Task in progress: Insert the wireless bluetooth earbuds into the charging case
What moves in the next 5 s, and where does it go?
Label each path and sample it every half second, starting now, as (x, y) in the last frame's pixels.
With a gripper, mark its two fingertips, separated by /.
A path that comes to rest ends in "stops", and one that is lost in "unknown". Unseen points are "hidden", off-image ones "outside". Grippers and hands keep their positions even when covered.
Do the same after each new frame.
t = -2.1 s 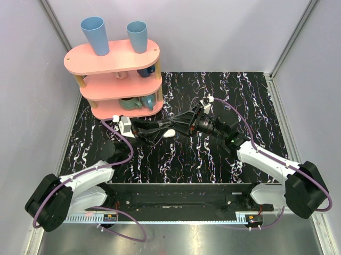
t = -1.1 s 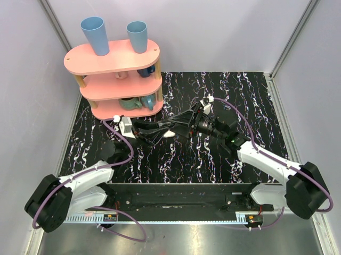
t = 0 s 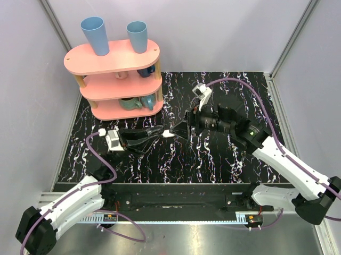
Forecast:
black charging case: (155, 130) (156, 131) (155, 133) (155, 133) (154, 133) (153, 132) (152, 134) (150, 138) (143, 137) (131, 138) (129, 138)
left gripper: (158, 130)/(159, 135) (159, 130)/(160, 136) (158, 132)/(159, 137) (157, 132)/(159, 137) (157, 132)/(159, 137) (156, 132)/(158, 137) (155, 134)/(157, 139) (153, 138)/(155, 144) (146, 137)/(148, 142) (134, 137)/(136, 143) (132, 137)/(135, 143)
right gripper: (170, 130)/(171, 132) (164, 132)/(165, 134) (162, 131)/(163, 134) (161, 131)/(161, 134) (160, 132)/(160, 135) (159, 132)/(159, 135) (156, 131)/(157, 134) (154, 127)/(155, 129) (157, 121)/(158, 123) (163, 115)/(164, 117) (153, 130)/(153, 133)

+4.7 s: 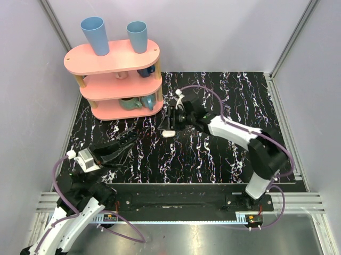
right gripper: (159, 126)/(159, 129) (150, 132)/(150, 135) (142, 137)/(142, 141) (140, 139)/(140, 143) (139, 139)/(140, 144) (139, 140)/(140, 145) (139, 141)/(141, 146) (142, 143)/(144, 147) (149, 146)/(151, 150) (147, 149)/(150, 151) (144, 151)/(147, 154)

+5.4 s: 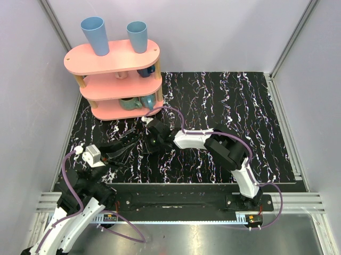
black charging case: (129, 138) (129, 138) (131, 136) (137, 133) (146, 133) (147, 132) (146, 133) (145, 135) stops
black earbud: (146, 152) (155, 158) (161, 142) (172, 125) (163, 124) (154, 133) (152, 132) (151, 132) (149, 134) stops
left gripper: (132, 138)/(136, 143) (132, 138)/(136, 143) (133, 137)/(137, 142) (140, 134)/(143, 140) (149, 134)/(152, 140) (149, 134)/(152, 140) (149, 135)/(152, 141) stops
right gripper: (144, 152)/(147, 154) (154, 157)/(155, 159) (161, 141)/(162, 143) (172, 124)/(173, 126) (163, 123)/(163, 125) (154, 131)/(155, 134) (152, 131)/(153, 133) (151, 131)/(151, 133) (149, 133)/(150, 135) stops

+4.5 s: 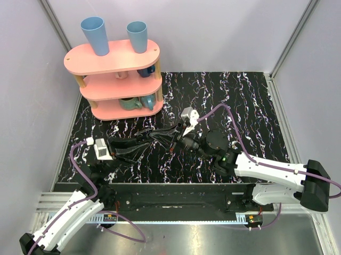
black charging case: (143, 135) (143, 135) (143, 135) (142, 135) (140, 136) (136, 137) (133, 138) (131, 138) stops
left gripper: (147, 137)/(150, 143) (147, 137)/(150, 143) (146, 137)/(149, 142) (145, 136)/(148, 142) (143, 137)/(146, 143) (138, 138)/(141, 144) (134, 139)/(137, 145) (133, 138)/(137, 144) stops
right gripper: (149, 133)/(150, 135) (150, 134)/(150, 136) (151, 134)/(149, 139) (160, 128)/(153, 139) (179, 120)/(166, 128) (176, 131)/(171, 139) (164, 141)/(168, 148) (151, 141)/(153, 145) (144, 142)/(145, 146) (139, 146)/(141, 150) (137, 150)/(138, 153)

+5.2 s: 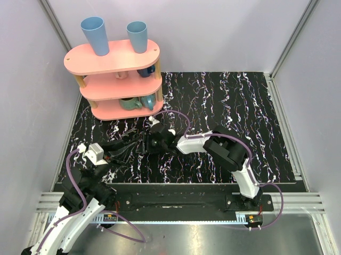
right gripper: (136, 149)/(137, 153) (134, 150)/(136, 155) (134, 151)/(136, 155) (134, 152)/(136, 156) (134, 153)/(136, 157) (135, 153)/(138, 158) (142, 155)/(145, 159) (147, 154)/(151, 157) stops

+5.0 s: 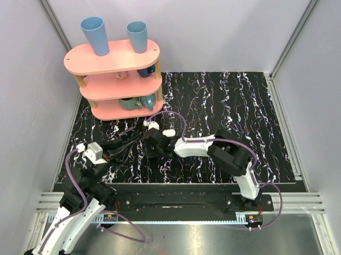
black charging case: (128, 135) (128, 135) (128, 135) (128, 135) (128, 135) (128, 135) (128, 134) (128, 135) (131, 137) (141, 139) (149, 140)
left gripper: (131, 136)/(135, 141) (131, 136)/(135, 141) (131, 136)/(135, 141) (131, 136)/(135, 141) (131, 136)/(135, 141) (131, 136)/(135, 141) (131, 135)/(135, 140) (131, 136)/(135, 141) (133, 138)/(137, 143) (143, 140)/(146, 146) (151, 142)/(153, 147)
right gripper: (147, 155)/(149, 157) (147, 155)/(149, 157) (147, 155)/(149, 157) (147, 155)/(149, 157) (147, 155)/(150, 157) (149, 154)/(151, 157) (154, 152)/(156, 154) (163, 147)/(164, 149) (173, 137)/(173, 139) (173, 130)/(173, 132) (172, 136)/(172, 139)

